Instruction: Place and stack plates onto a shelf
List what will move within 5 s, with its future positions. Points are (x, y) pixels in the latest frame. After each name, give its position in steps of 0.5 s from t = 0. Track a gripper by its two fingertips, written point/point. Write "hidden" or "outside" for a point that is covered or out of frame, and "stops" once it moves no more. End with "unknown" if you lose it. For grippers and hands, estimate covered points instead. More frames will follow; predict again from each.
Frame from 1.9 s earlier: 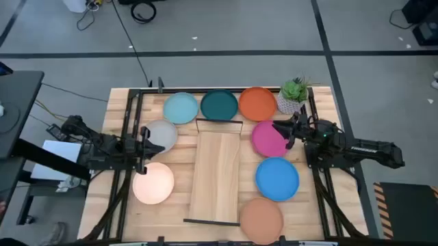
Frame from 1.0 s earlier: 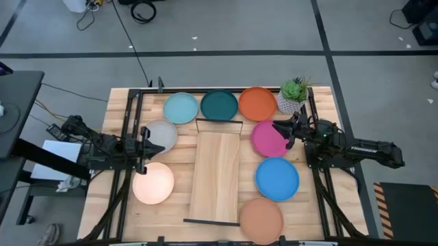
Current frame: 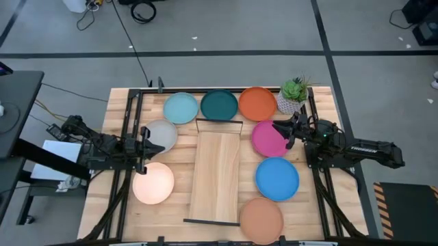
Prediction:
robot's left gripper: (164, 148)/(164, 148) (164, 148)/(164, 148) (164, 148)/(164, 148) (162, 146)/(162, 146) (157, 140)/(157, 140) (157, 139)/(157, 139) (161, 134)/(161, 135) (159, 130)/(160, 135) stops
robot's right gripper: (271, 125)/(272, 122) (271, 125)/(272, 122) (271, 125)/(272, 122) (275, 124)/(274, 121) (267, 126)/(268, 124) (263, 142)/(264, 139) (262, 159)/(264, 155) (259, 179)/(261, 176) (261, 196)/(264, 190) (260, 193)/(265, 187) (263, 190)/(264, 189)

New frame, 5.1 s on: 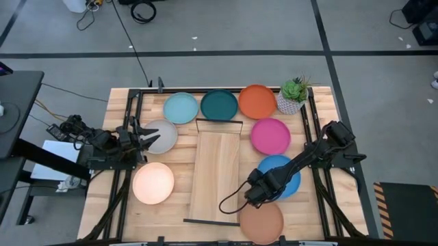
blue plate: (279, 177) (272, 171) (243, 155) (225, 146) (223, 145) (220, 144) stops
robot's left gripper: (159, 130)/(160, 135) (159, 130)/(160, 135) (161, 133)/(162, 138) (163, 137)/(164, 141) (163, 137)/(164, 141) (163, 139)/(164, 143) (163, 139)/(164, 143) (163, 140)/(164, 144) (163, 140)/(164, 144) (163, 139)/(164, 144) (164, 147)/(163, 152)
robot's right gripper: (265, 190)/(265, 190) (267, 187)/(267, 187) (246, 177)/(246, 177) (228, 162)/(228, 162) (229, 164)/(228, 163) (226, 166)/(225, 164) (242, 160)/(241, 155) (254, 159)/(255, 154) (265, 154)/(266, 150) (267, 153)/(269, 149) (267, 157)/(267, 156)

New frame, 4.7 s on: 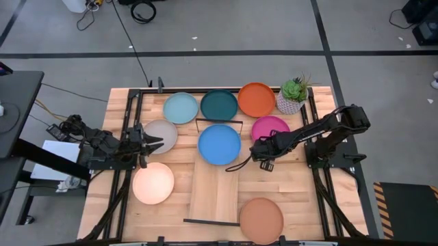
magenta plate: (271, 135) (259, 141) (247, 148) (226, 144) (218, 142) stops
robot's left gripper: (163, 139)/(164, 143) (163, 149)/(162, 154) (162, 147)/(161, 151) (163, 148)/(162, 152) (163, 149)/(163, 153) (163, 148)/(163, 152) (163, 148)/(163, 152) (163, 148)/(163, 152) (163, 146)/(163, 150) (163, 144)/(162, 148) (170, 153)/(170, 157)
robot's right gripper: (267, 152)/(268, 150) (264, 160)/(264, 160) (250, 172)/(250, 171) (224, 166)/(224, 165) (222, 163)/(221, 161) (225, 162)/(225, 158) (234, 164)/(234, 160) (244, 160)/(245, 157) (253, 156)/(254, 153) (259, 152)/(260, 150) (261, 150)/(262, 147)

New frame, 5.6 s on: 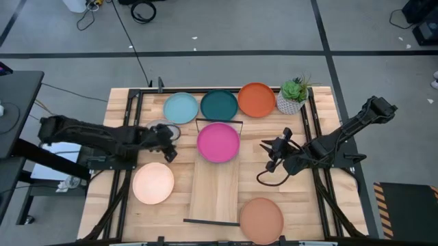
gray plate: (159, 136) (159, 136) (159, 136) (159, 136) (159, 135) (173, 127) (191, 130) (210, 178) (214, 189) stops
robot's left gripper: (173, 142)/(176, 147) (170, 147)/(174, 152) (174, 147)/(174, 147) (171, 147)/(174, 150) (170, 148)/(171, 150) (172, 140)/(172, 140) (194, 152)/(194, 152) (198, 197)/(198, 198) (200, 205)/(200, 206) (202, 201)/(199, 205) (179, 191)/(178, 196)
robot's right gripper: (260, 145)/(262, 142) (260, 145)/(261, 142) (259, 149)/(260, 146) (259, 152)/(260, 149) (258, 154)/(259, 151) (258, 156)/(259, 153) (258, 156)/(259, 153) (259, 159)/(259, 155) (259, 160)/(260, 156) (259, 160)/(260, 157) (260, 165)/(261, 162)

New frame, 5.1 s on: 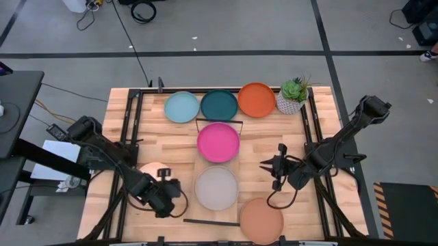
pale peach plate: (153, 183) (153, 183) (153, 183) (152, 183) (160, 182) (190, 182) (214, 187) (217, 190) stops
robot's left gripper: (174, 190)/(174, 195) (173, 185)/(175, 191) (167, 183)/(172, 190) (170, 186)/(174, 192) (172, 192)/(172, 192) (185, 203)/(185, 203) (197, 200)/(197, 200) (200, 203)/(199, 204) (201, 196)/(196, 202) (190, 186)/(187, 190) (185, 155)/(184, 156)

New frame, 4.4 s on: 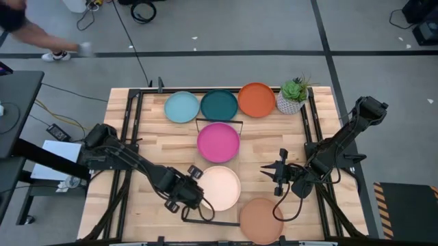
light blue plate: (181, 107) (181, 107) (181, 107) (181, 107) (181, 107) (179, 98) (199, 105) (213, 126) (215, 162) (218, 186) (218, 185)
robot's left gripper: (193, 188)/(190, 192) (186, 166)/(185, 167) (176, 130)/(176, 131) (177, 119)/(177, 123) (177, 118)/(177, 122) (177, 115)/(177, 116) (194, 113)/(194, 113) (203, 145)/(203, 145) (198, 182)/(198, 182) (200, 197)/(200, 198) (202, 195)/(200, 197)

